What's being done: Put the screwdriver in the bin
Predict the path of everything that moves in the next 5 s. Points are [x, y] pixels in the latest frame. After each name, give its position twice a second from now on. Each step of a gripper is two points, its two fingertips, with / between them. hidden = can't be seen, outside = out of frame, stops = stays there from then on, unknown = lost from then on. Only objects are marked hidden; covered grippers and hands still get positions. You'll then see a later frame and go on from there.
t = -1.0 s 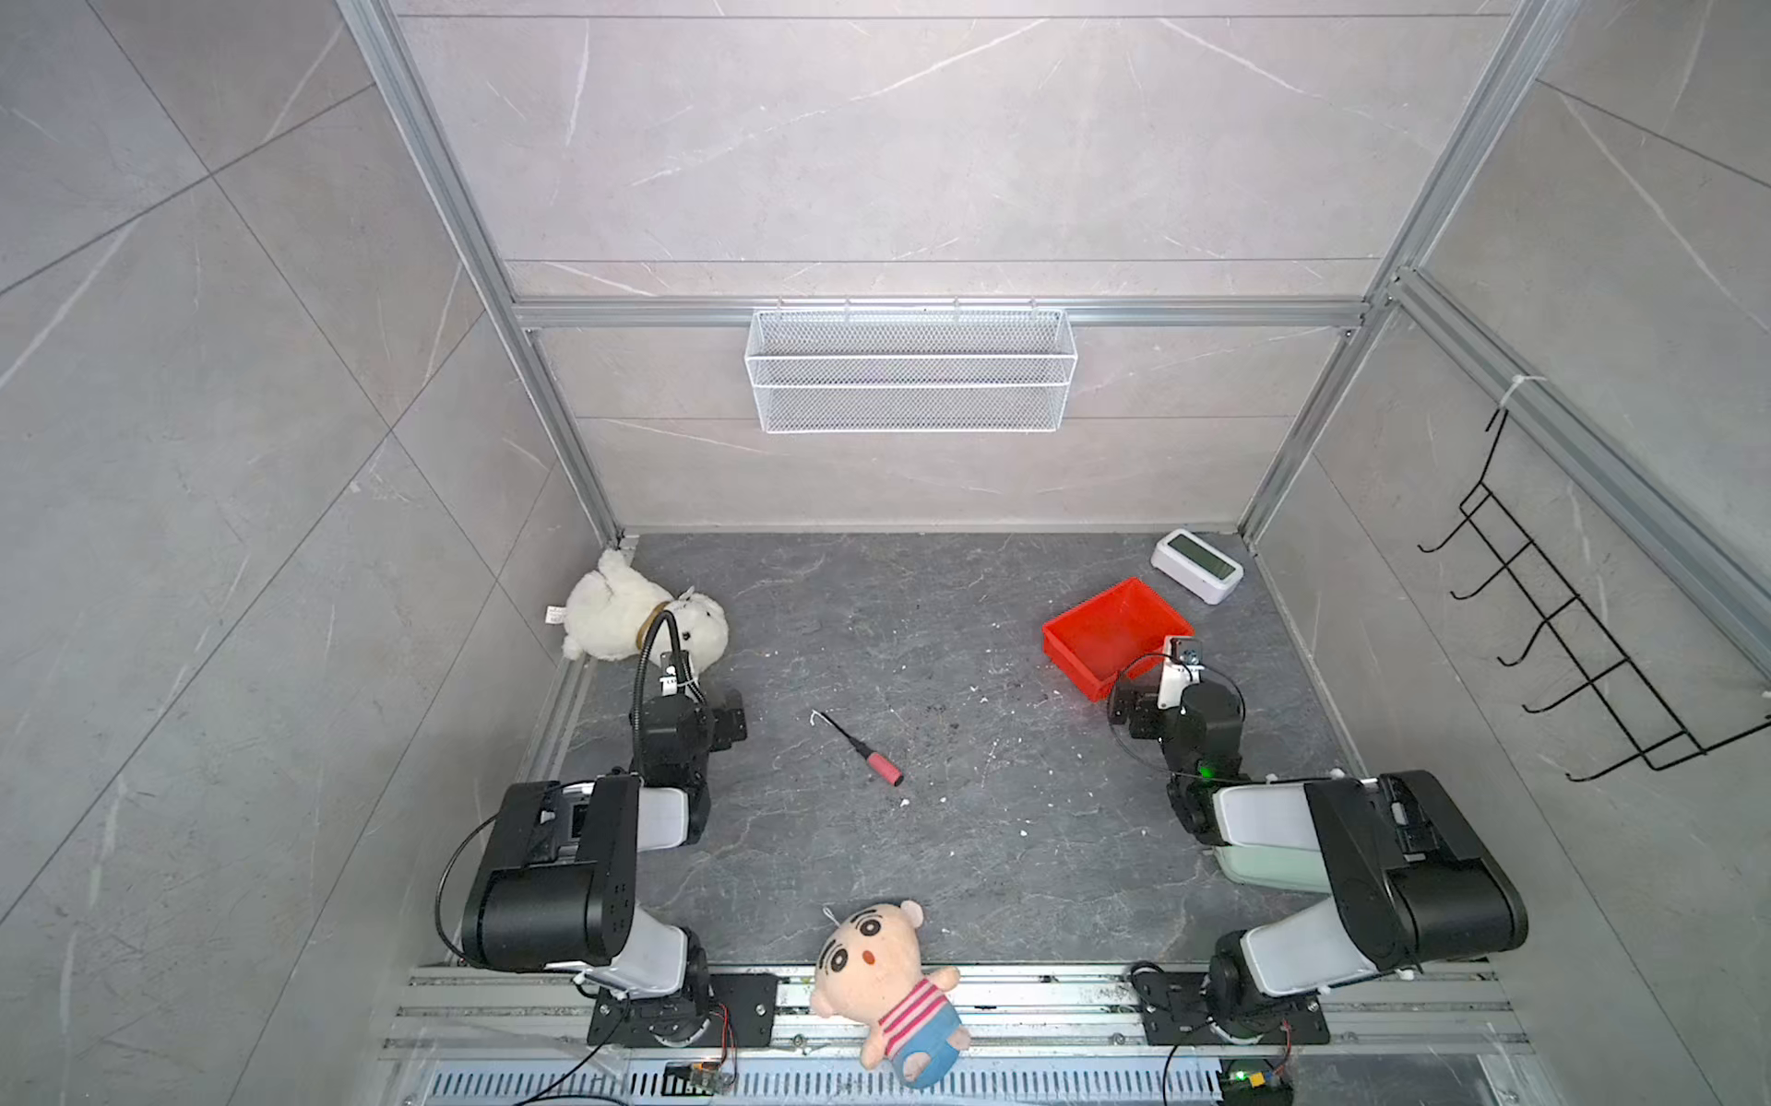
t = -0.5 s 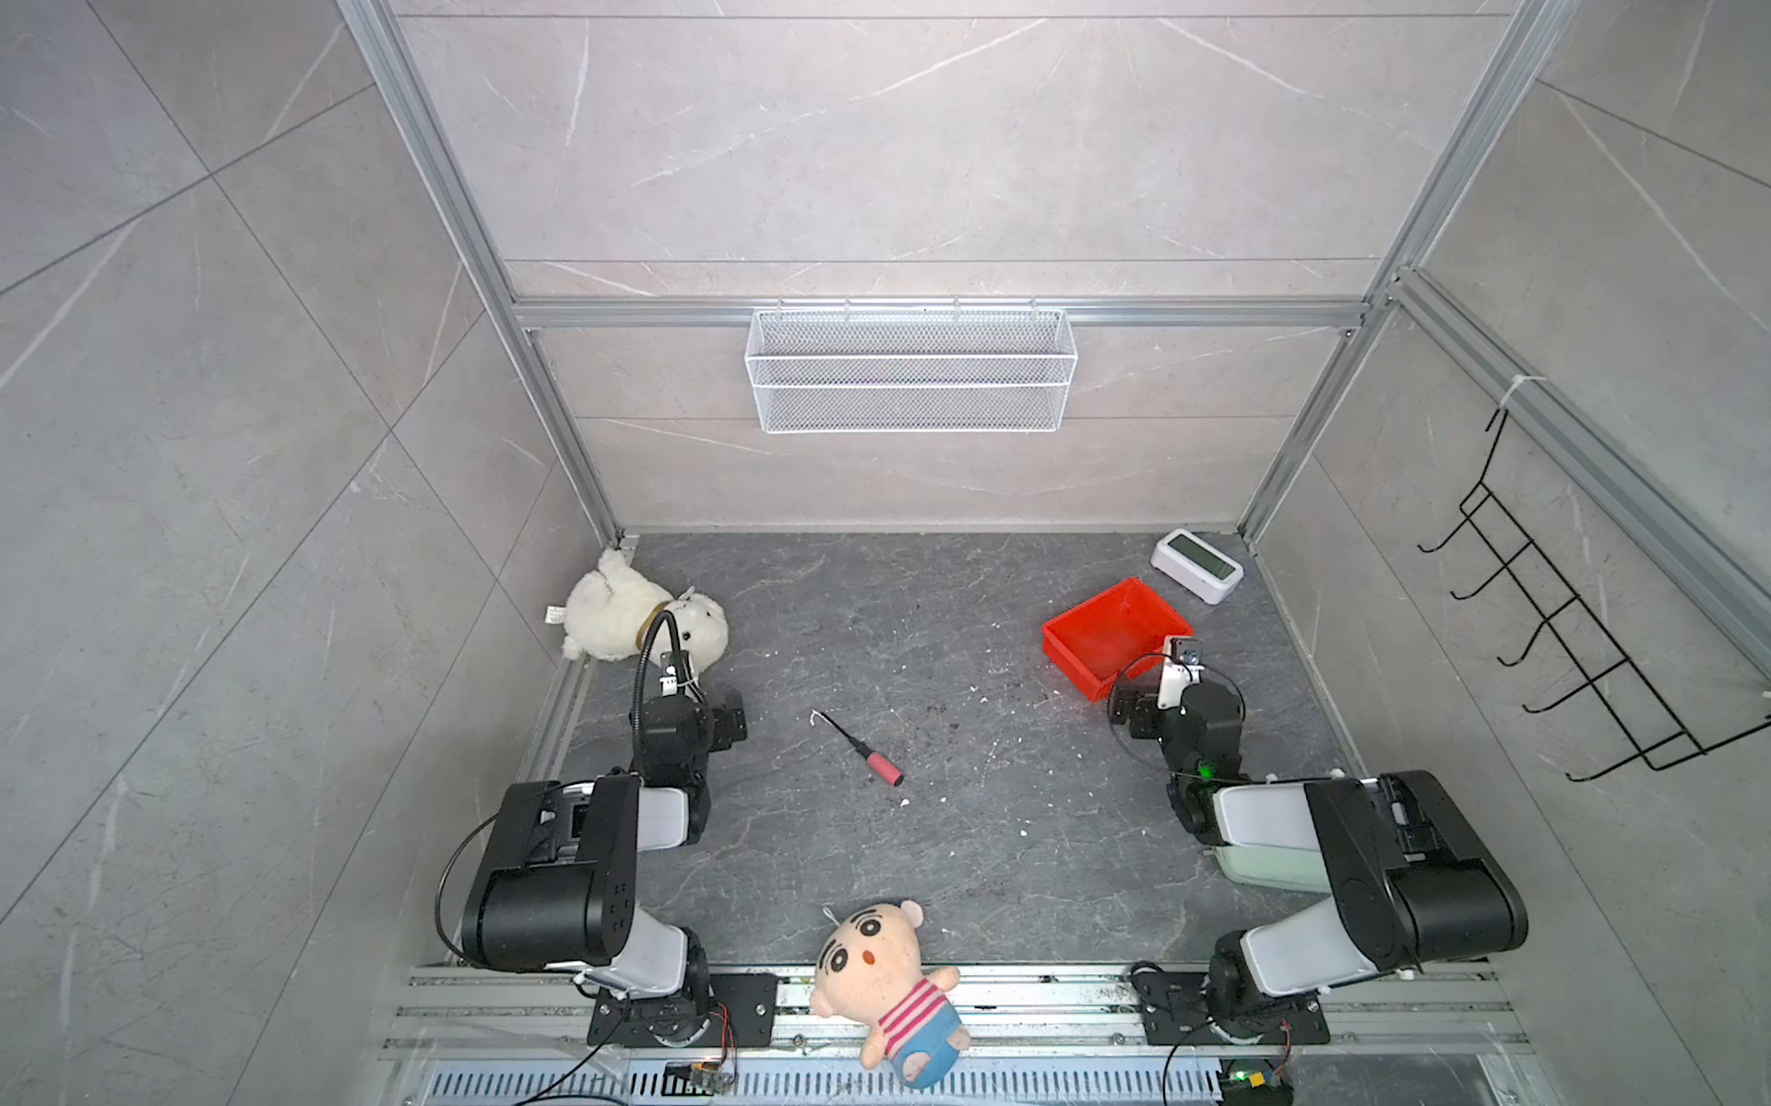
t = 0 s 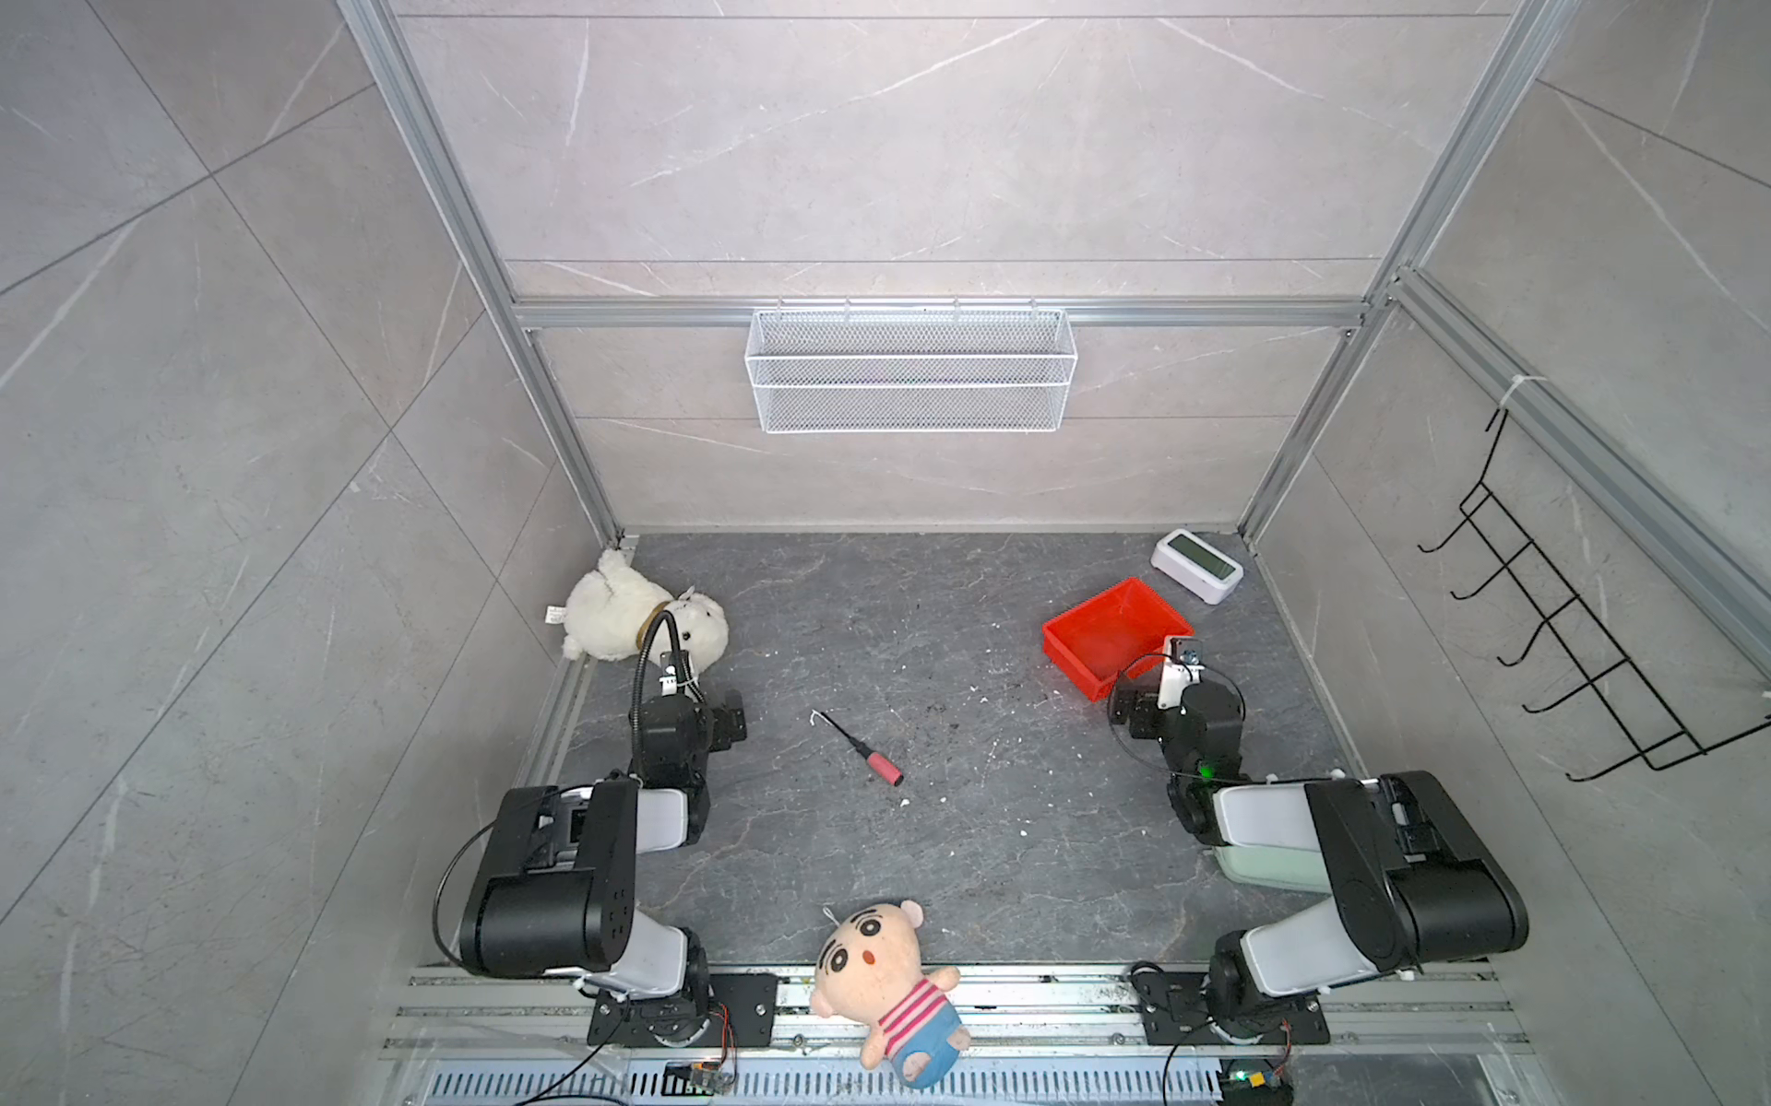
screwdriver with red handle: [869, 752] [869, 752] [869, 752] [869, 752] [869, 752] [869, 752] [869, 752] [871, 752] [894, 730] [933, 680] [991, 653]
left gripper: [645, 697]/[736, 694] [672, 664]/[761, 664] [727, 699]/[794, 726] [755, 749]/[809, 788] [768, 774]/[814, 812] [772, 783]/[816, 822] [772, 785]/[817, 824] [774, 783]/[818, 824] [780, 777]/[825, 818] [814, 755]/[855, 791] [886, 727]/[924, 766]
right gripper: [1118, 677]/[1204, 677] [1143, 653]/[1231, 655] [1068, 644]/[1140, 629] [917, 717]/[968, 685] [852, 768]/[888, 738] [855, 774]/[888, 748] [865, 774]/[889, 753] [872, 772]/[890, 756] [897, 752]/[913, 741] [938, 705]/[955, 694] [991, 677]/[1007, 669]

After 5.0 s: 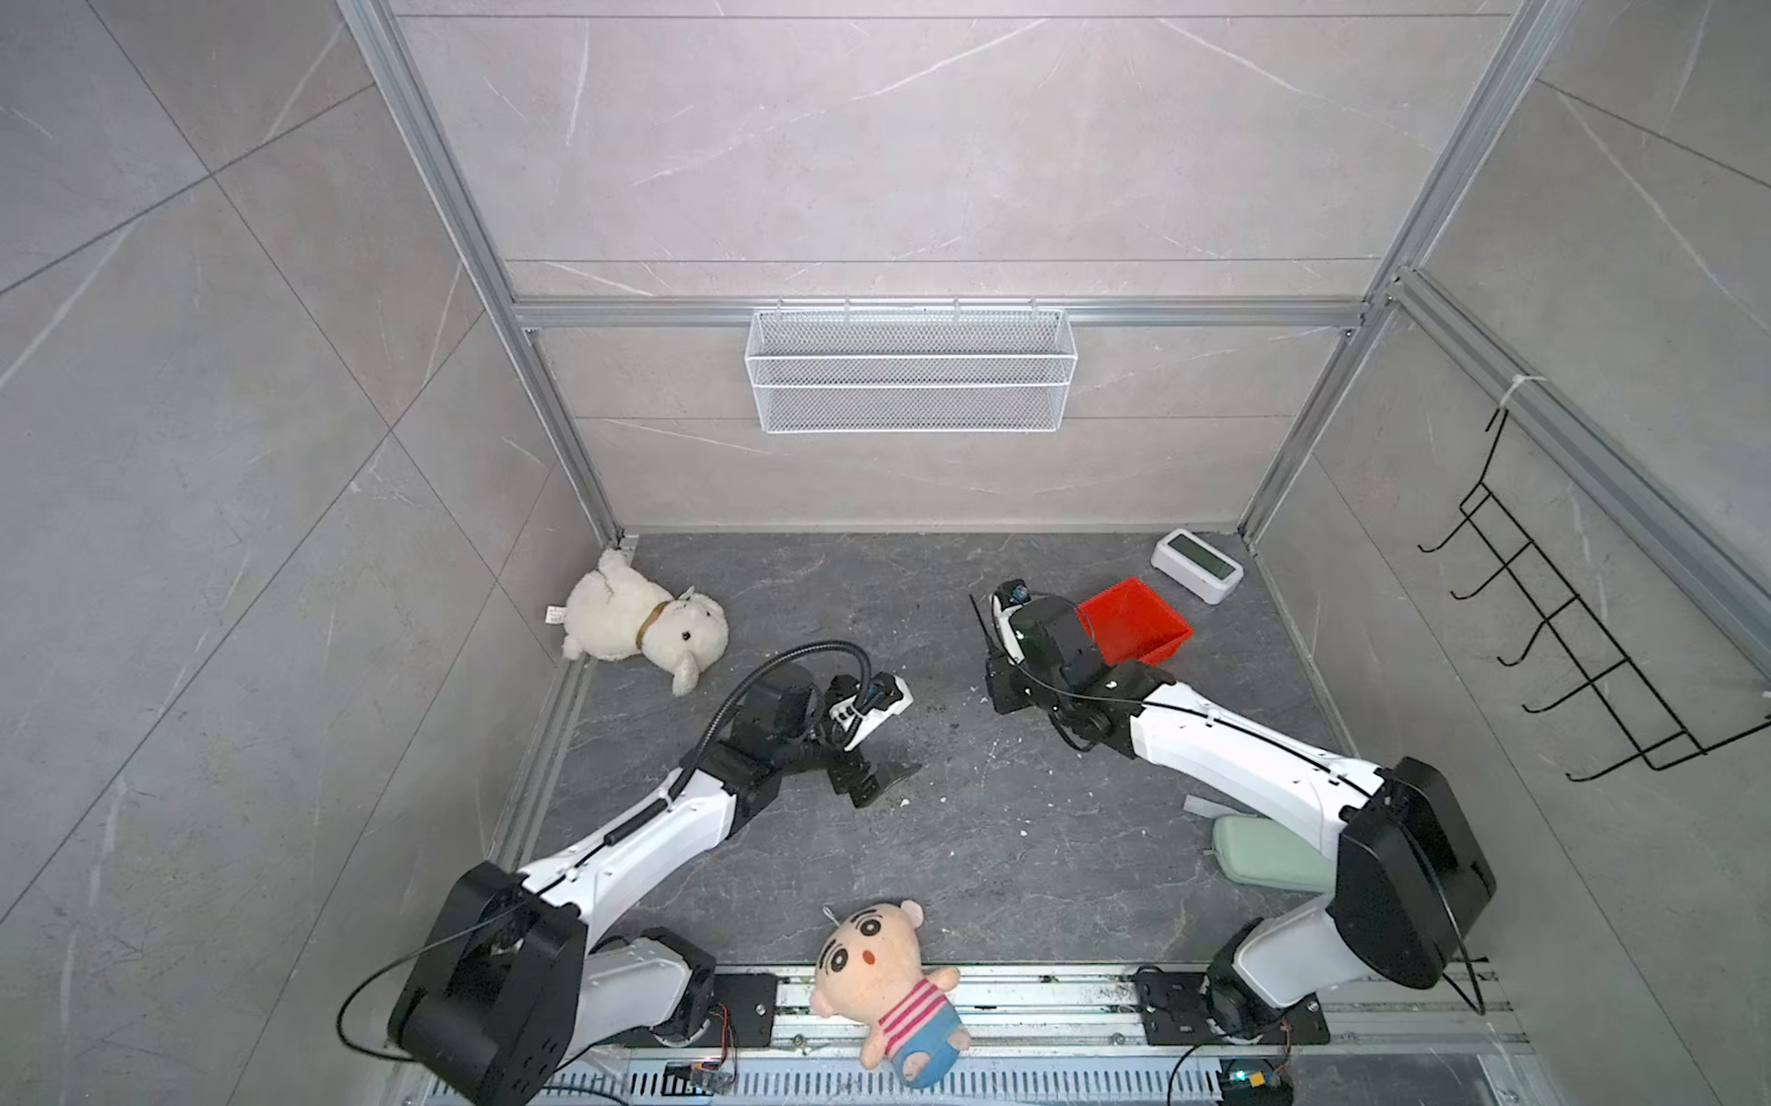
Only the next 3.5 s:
screwdriver with red handle: [991, 653] hidden [1118, 641] [1118, 639] [1118, 639] [1099, 630] stops
left gripper: [885, 727]/[924, 766] [955, 693]/[989, 727] [982, 677]/[1015, 712] [991, 680]/[1024, 716] [991, 680]/[1021, 716] [971, 688]/[1004, 724] [855, 672]/[910, 711] [714, 706]/[790, 717]
right gripper: [991, 677]/[1007, 669] [1060, 657]/[1076, 658] [1094, 648]/[1110, 658] [1099, 644]/[1115, 655] [1096, 630]/[1121, 658] [1101, 614]/[1143, 641] [1135, 636]/[1207, 644] [1131, 672]/[1211, 676]

